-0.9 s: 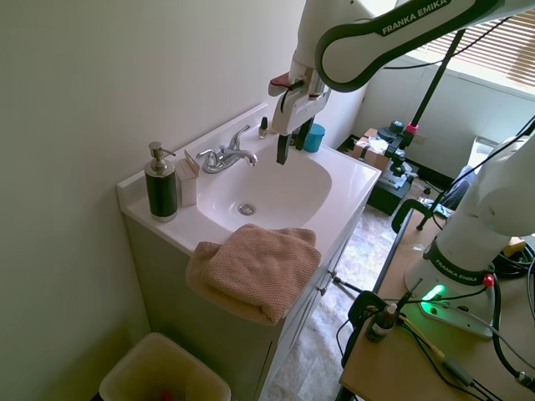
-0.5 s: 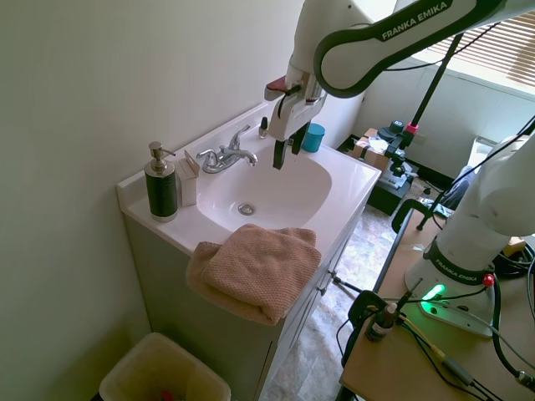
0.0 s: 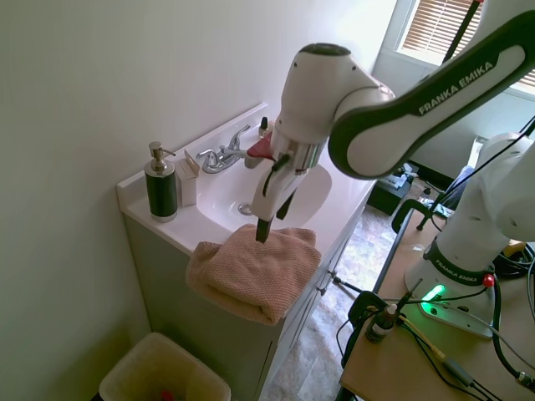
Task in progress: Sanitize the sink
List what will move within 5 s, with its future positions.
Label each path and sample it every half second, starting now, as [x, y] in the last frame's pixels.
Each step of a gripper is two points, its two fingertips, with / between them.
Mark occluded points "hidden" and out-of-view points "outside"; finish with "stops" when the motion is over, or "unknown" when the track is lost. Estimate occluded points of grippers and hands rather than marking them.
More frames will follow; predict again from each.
pink knitted towel: [254, 272] [254, 269] [253, 267] [253, 262] [254, 248] [257, 226] [266, 223] [284, 211] [292, 197] [279, 195] [264, 198]
gripper: [281, 219]/[263, 241] [279, 251]/[261, 276] [280, 249]/[263, 272] [278, 246]/[269, 258] [277, 242]/[274, 244] [272, 230]/[270, 230] [281, 230]/[280, 230] [298, 211]/[297, 212] [305, 190]/[304, 192] [288, 190]/[287, 192] [271, 198]/[270, 199]

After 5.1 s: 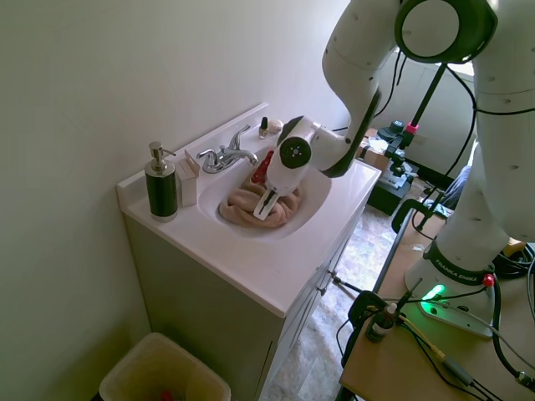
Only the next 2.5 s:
pink knitted towel: [260, 200] [253, 211] [250, 217] [248, 225] [239, 261] [250, 260]
gripper: [269, 200]/[269, 202] [255, 216]/[254, 217] [257, 230]/[256, 231] [258, 235]/[256, 236] [258, 243]/[257, 245] [270, 233]/[269, 235]

